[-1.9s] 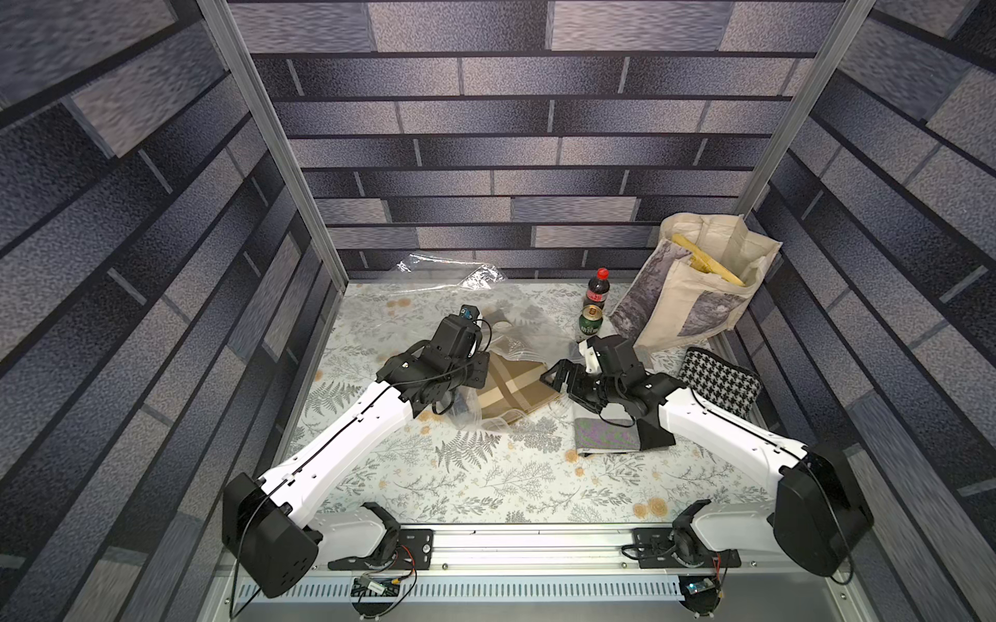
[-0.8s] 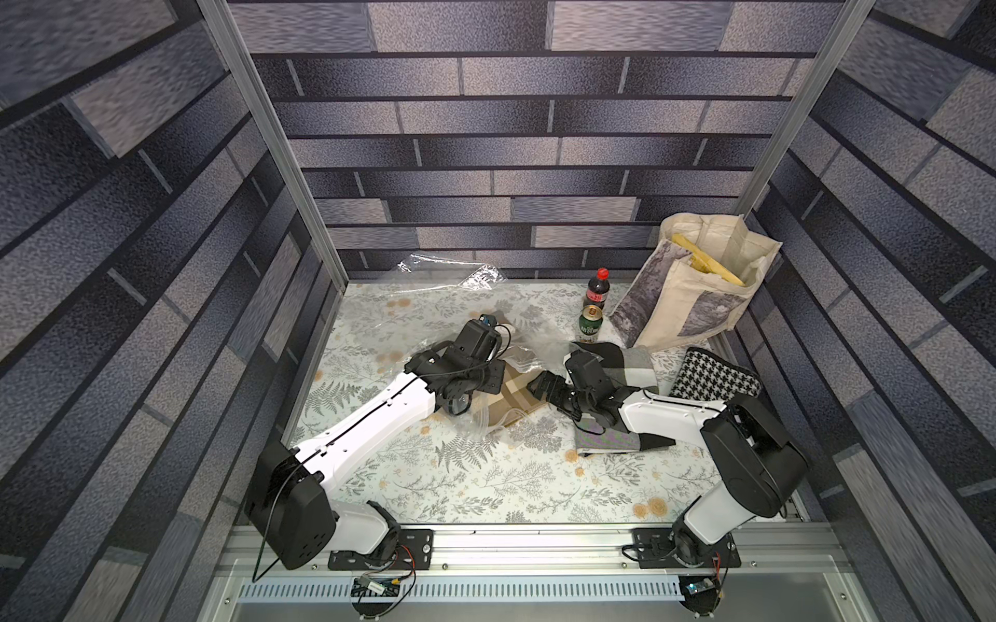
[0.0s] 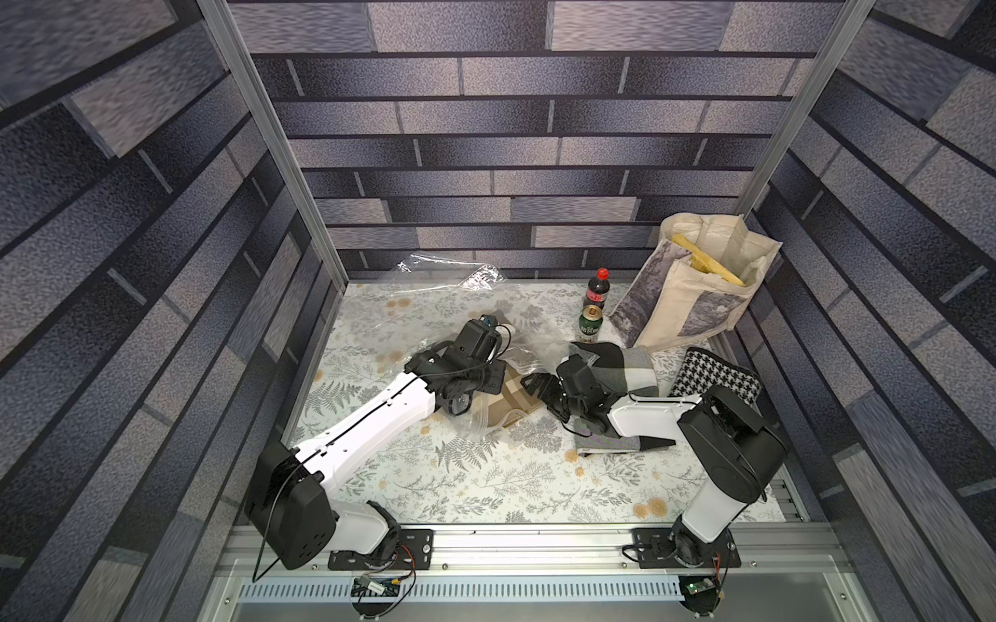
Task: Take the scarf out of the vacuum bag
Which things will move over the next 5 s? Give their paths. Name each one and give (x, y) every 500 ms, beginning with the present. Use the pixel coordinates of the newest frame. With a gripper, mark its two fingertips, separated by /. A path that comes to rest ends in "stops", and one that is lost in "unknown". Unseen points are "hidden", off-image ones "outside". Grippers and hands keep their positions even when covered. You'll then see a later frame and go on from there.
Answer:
robot's right gripper: (521, 383)/(544, 403) (516, 377)/(528, 398) (517, 378)/(527, 394) (519, 391)/(532, 409) (524, 394)/(540, 415) (511, 380)/(524, 403) (513, 393)/(517, 401) (513, 393)/(514, 394) (505, 371)/(506, 372) (514, 359)/(516, 361) (536, 372)/(537, 373)

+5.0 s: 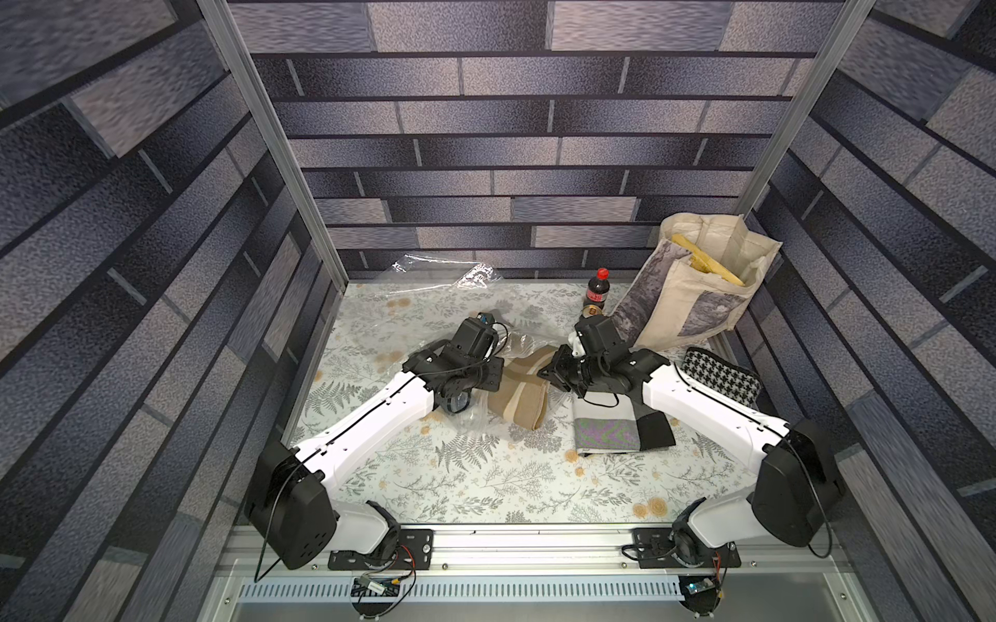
brown plaid scarf: (517, 389) (543, 403) (584, 405) (602, 404) (615, 403) (618, 404) (623, 408) stops
grey and navy plaid scarf: (479, 372) (479, 372) (479, 372) (479, 370) (478, 367) (471, 362) (456, 363) stops
robot's left gripper: (492, 369)/(493, 369) (494, 370)/(494, 370) (494, 370)/(494, 370) (490, 368)/(491, 368) (471, 362)/(472, 362) (423, 354)/(423, 354) (416, 354)/(416, 354) (427, 355)/(428, 354) (439, 353)/(439, 353) (444, 353)/(445, 353) (454, 357)/(454, 357)
robot's right gripper: (539, 373)/(541, 375) (578, 401)/(580, 402) (625, 399)/(627, 400) (642, 384)/(645, 385) (656, 390)/(659, 391) (663, 395)/(667, 395) (665, 394)/(668, 395) (667, 393)/(670, 394) (658, 387)/(688, 393) (649, 375)/(690, 388) (608, 368)/(628, 396)

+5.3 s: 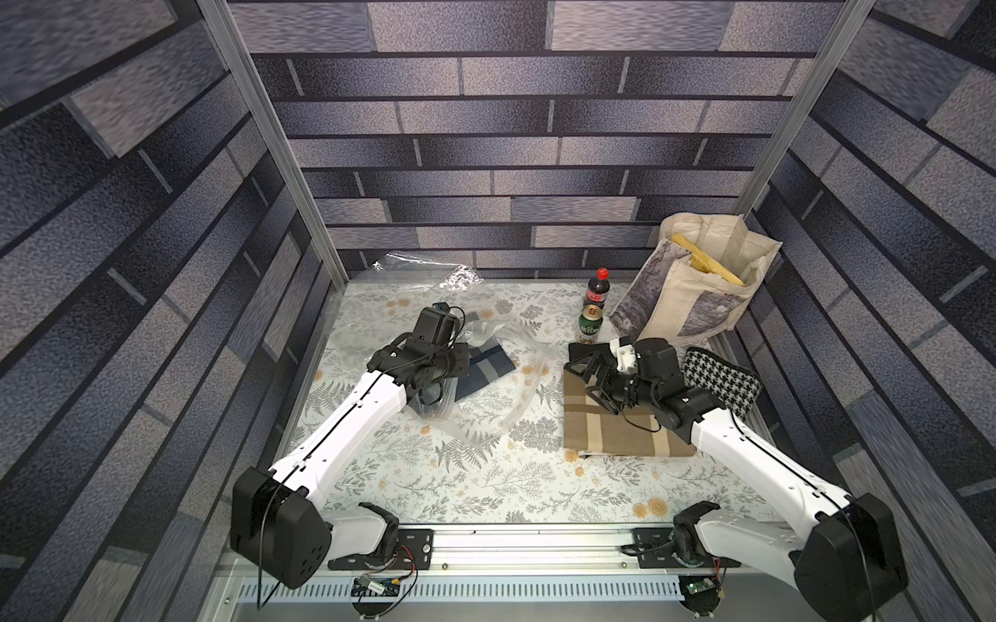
robot's right gripper: (566, 367)/(585, 390) (501, 369)/(522, 389) (488, 362)/(506, 386) (485, 367)/(501, 392) (477, 383)/(497, 407) (458, 378)/(475, 404) (452, 386)/(468, 414) (446, 382)/(460, 411) (440, 377)/(452, 404) (444, 385)/(449, 398) (444, 383)/(448, 392)

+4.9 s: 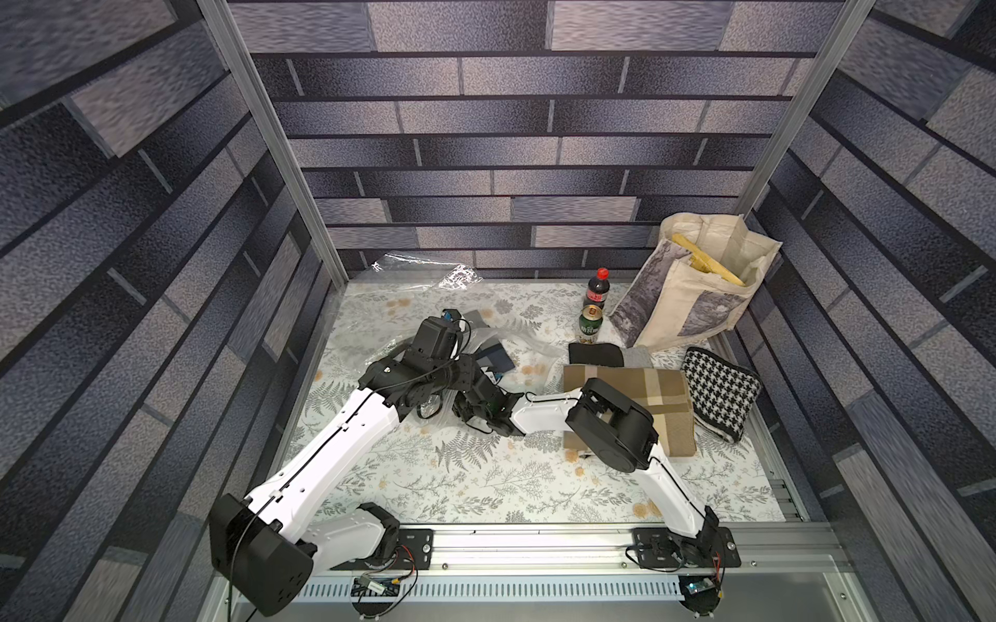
clear plastic vacuum bag: (450, 341) (450, 339) (450, 339) (450, 340) (450, 342) (450, 348) (449, 353) (447, 359) (446, 363) (446, 368) (448, 371)
grey and navy plaid scarf: (454, 361) (459, 355) (462, 350) (463, 351) (467, 359) (473, 375) (475, 388) (477, 400) (481, 407) (494, 409) (514, 418)
robot's left gripper: (467, 367)/(468, 367) (468, 367)/(469, 367) (468, 365)/(469, 365) (468, 367)/(469, 367) (471, 370)/(472, 370) (480, 373)/(480, 373) (476, 373)/(477, 373) (476, 374)/(476, 374) (479, 375)/(479, 375) (483, 387)/(484, 387) (481, 391)/(481, 391)
robot's right gripper: (443, 383)/(448, 393) (450, 380)/(452, 384) (457, 375)/(458, 376) (458, 365)/(460, 367) (464, 370)/(465, 372) (486, 388)/(488, 390) (488, 393)/(490, 394) (499, 417)/(501, 418) (513, 413)/(516, 413) (526, 395)/(528, 395) (539, 404)/(541, 404)

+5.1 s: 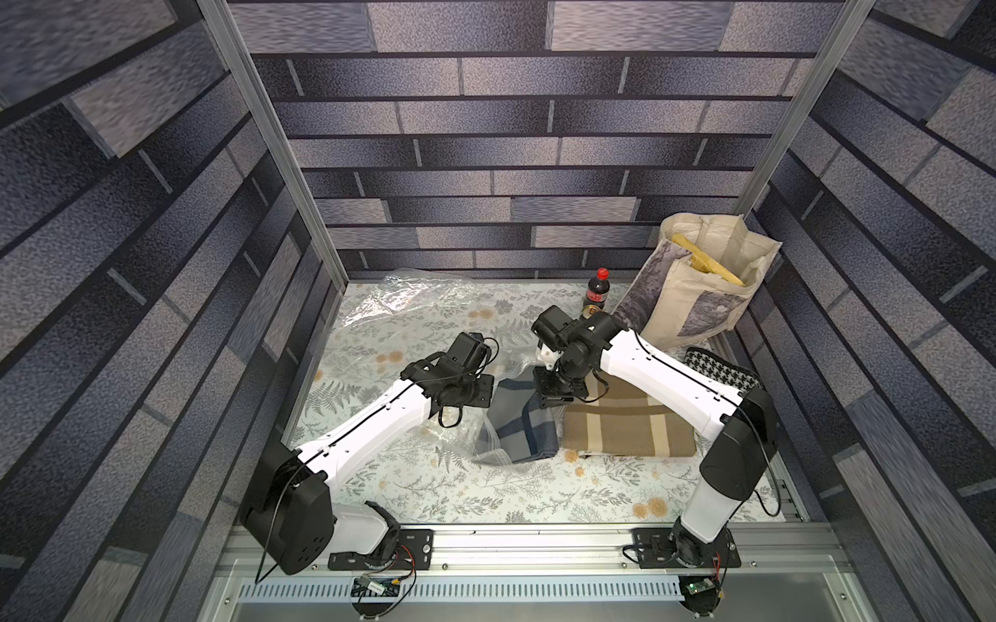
grey and navy plaid scarf: (517, 420) (543, 428) (584, 426) (606, 425) (628, 429) (639, 433) (642, 434) stops
robot's left gripper: (482, 391)/(482, 391) (487, 394)/(488, 394) (482, 388)/(483, 388) (467, 380)/(468, 380) (466, 381)/(466, 381) (464, 380)/(465, 380) (444, 376)/(444, 376) (455, 389)/(479, 389) (432, 359)/(472, 360) (391, 362)/(431, 346) (355, 366)/(393, 349)
robot's right gripper: (542, 405)/(545, 405) (567, 416)/(570, 416) (615, 420)/(617, 420) (646, 413)/(648, 413) (679, 425)/(682, 425) (692, 424)/(695, 425) (696, 422)/(699, 423) (685, 418)/(707, 423) (671, 402)/(717, 415) (630, 347)/(662, 361) (633, 346)/(670, 351)

